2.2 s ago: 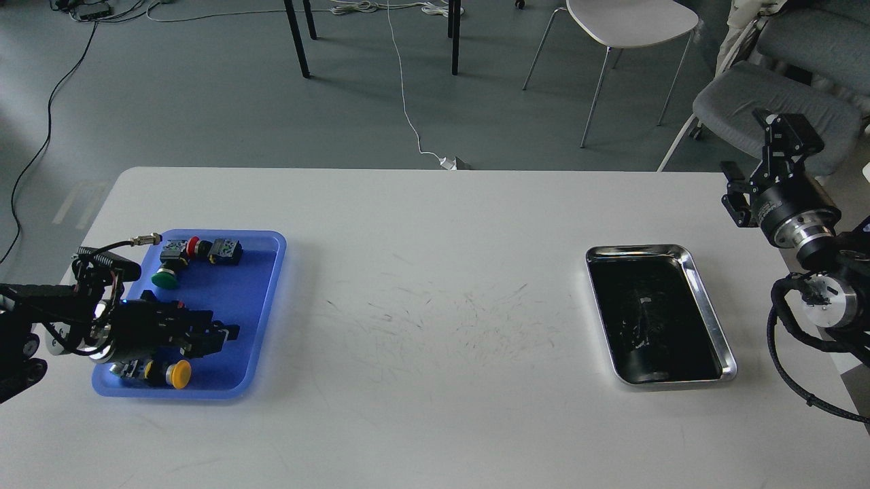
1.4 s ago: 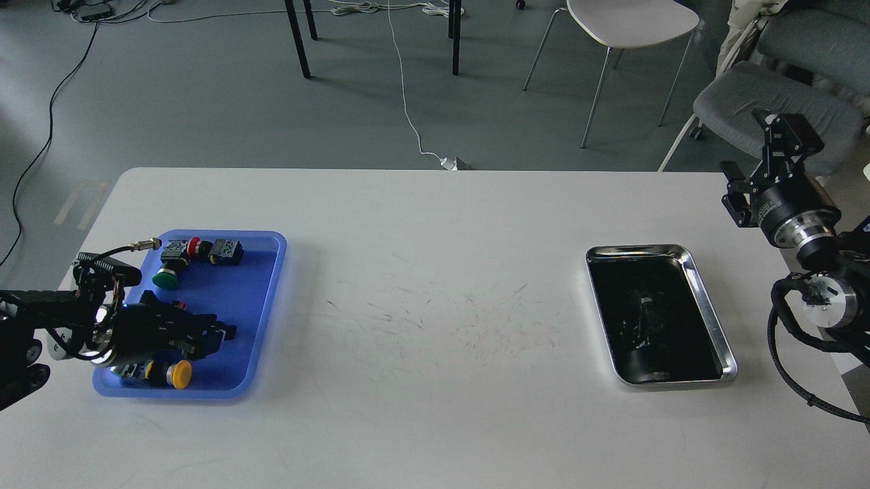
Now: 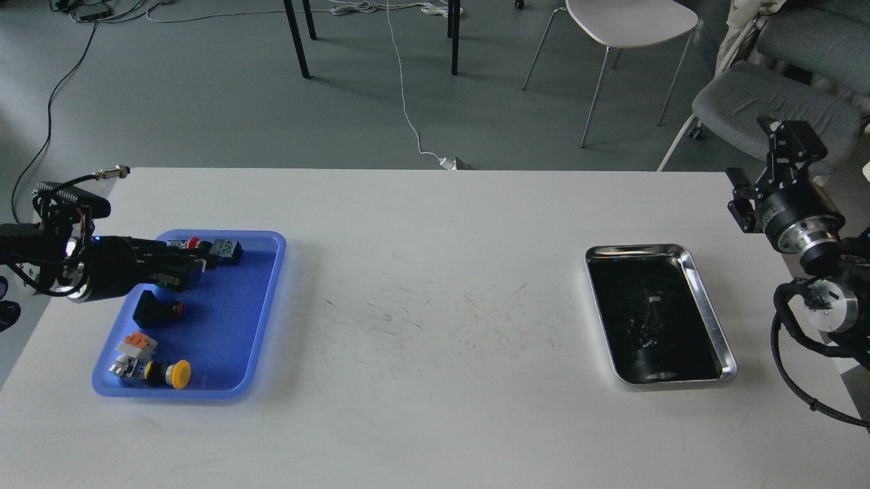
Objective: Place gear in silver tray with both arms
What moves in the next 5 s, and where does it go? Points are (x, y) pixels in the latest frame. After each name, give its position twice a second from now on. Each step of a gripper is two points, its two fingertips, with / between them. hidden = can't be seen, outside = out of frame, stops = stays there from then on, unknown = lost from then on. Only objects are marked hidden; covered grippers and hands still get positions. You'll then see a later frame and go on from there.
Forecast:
small black gear: (211, 261) (311, 182) (413, 222) (484, 261) (500, 290) (502, 294) (505, 299) (511, 304) (519, 307) stops
robot's left gripper: (212, 255)/(209, 254) (310, 179)/(307, 178) (475, 239)/(472, 237) (544, 283)/(541, 281) (509, 290)/(505, 288) (502, 297)/(498, 295) (503, 299)/(499, 297) (510, 304)/(503, 301) (517, 301)/(499, 295) (524, 284)/(500, 280) (531, 215)/(506, 223)
robot's right gripper: (763, 118)/(732, 165) (761, 114)/(731, 162) (760, 91)/(730, 141) (761, 82)/(731, 132) (760, 83)/(730, 133) (760, 85)/(731, 135) (760, 88)/(730, 137) (759, 90)/(730, 139) (760, 90)/(732, 140) (759, 88)/(731, 138) (704, 98)/(696, 146)

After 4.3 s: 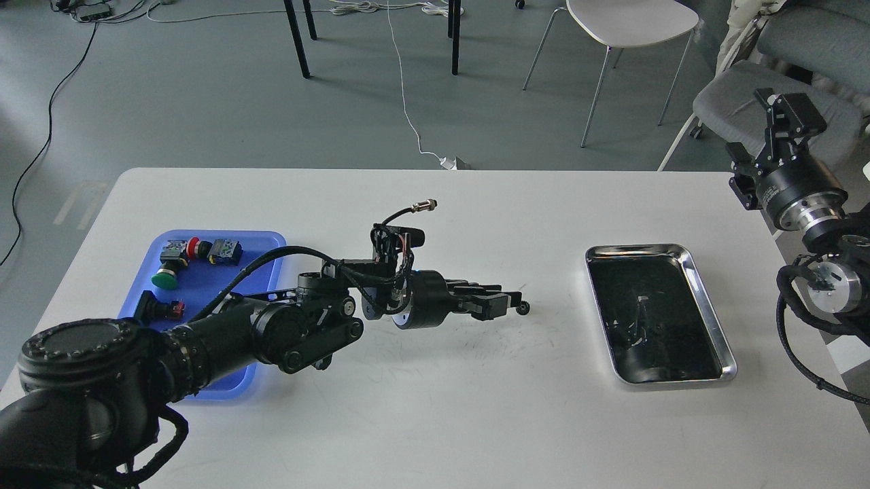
robot's left gripper: (520, 296)/(499, 290) (530, 242)/(505, 246) (510, 155)/(484, 181) (384, 81)/(379, 125) (291, 36)/(317, 90) (229, 25)/(272, 75) (184, 58)/(232, 102) (172, 58)/(222, 102) (168, 61)/(217, 105) stops
robot's right gripper: (760, 90)/(732, 140) (728, 84)/(711, 133) (652, 109)/(666, 149) (581, 180)/(612, 196) (559, 242)/(594, 227) (546, 289)/(572, 255) (528, 304)/(549, 267) (514, 321)/(529, 288) (524, 318)/(534, 296) (511, 314)/(519, 296) (510, 316)/(518, 295)

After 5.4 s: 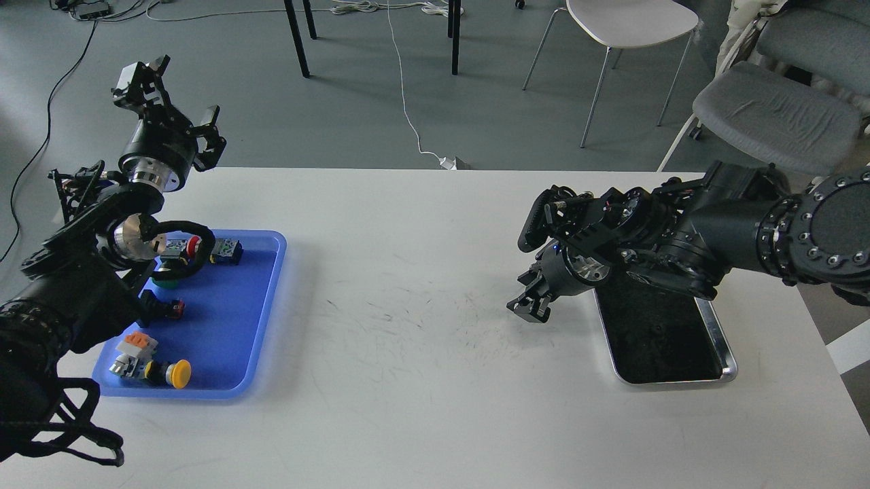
small black gear: (522, 308) (522, 308) (522, 308) (522, 308) (522, 308) (531, 293) (605, 270) (655, 281) (652, 289) (642, 291) (636, 292)
robot's left gripper: (162, 64)/(211, 108) (162, 66)/(210, 110) (159, 71)/(208, 115) (155, 76)/(204, 119) (155, 78)/(203, 121) (158, 80)/(206, 123) (170, 84)/(216, 127) (177, 86)/(223, 128) stops
robot's right gripper: (515, 310)/(525, 285) (517, 311)/(527, 287) (518, 312)/(527, 291) (520, 315)/(527, 294) (519, 315)/(523, 303) (527, 299)/(527, 298) (605, 265)/(605, 264) (665, 286)/(666, 285) (652, 289)/(653, 287) (635, 296)/(647, 278) (611, 280)/(640, 251)

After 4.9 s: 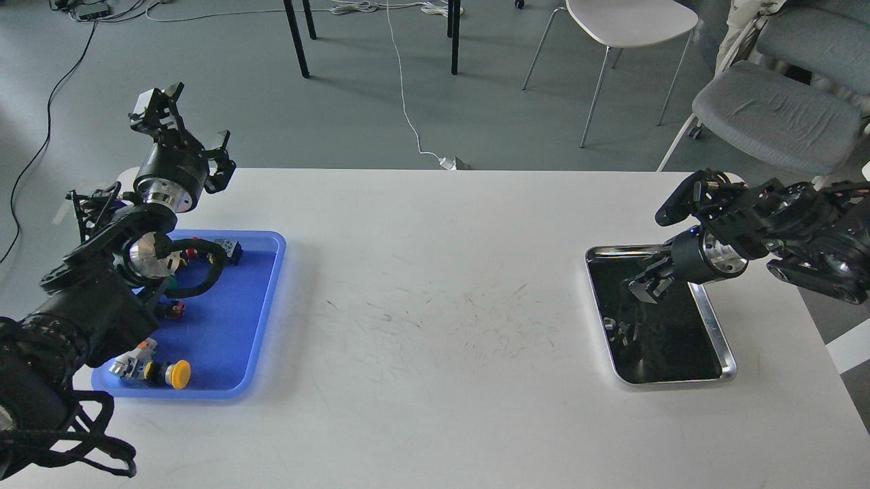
robot's left gripper: (176, 90)/(222, 132) (200, 95)/(241, 140) (227, 69)/(266, 118) (275, 78)/(311, 128) (249, 77)/(290, 125) (230, 87)/(272, 133) (230, 87)/(273, 133) (236, 105)/(275, 151) (236, 107)/(274, 153) (247, 95)/(285, 142) (268, 108)/(300, 160)
robot's right gripper: (620, 287)/(646, 258) (602, 167)/(641, 171) (662, 75)/(683, 107) (700, 62)/(684, 117) (697, 44)/(665, 101) (642, 90)/(615, 144) (638, 94)/(605, 147) (639, 83)/(603, 136) (654, 74)/(616, 127) (639, 69)/(602, 121) (668, 70)/(629, 122)

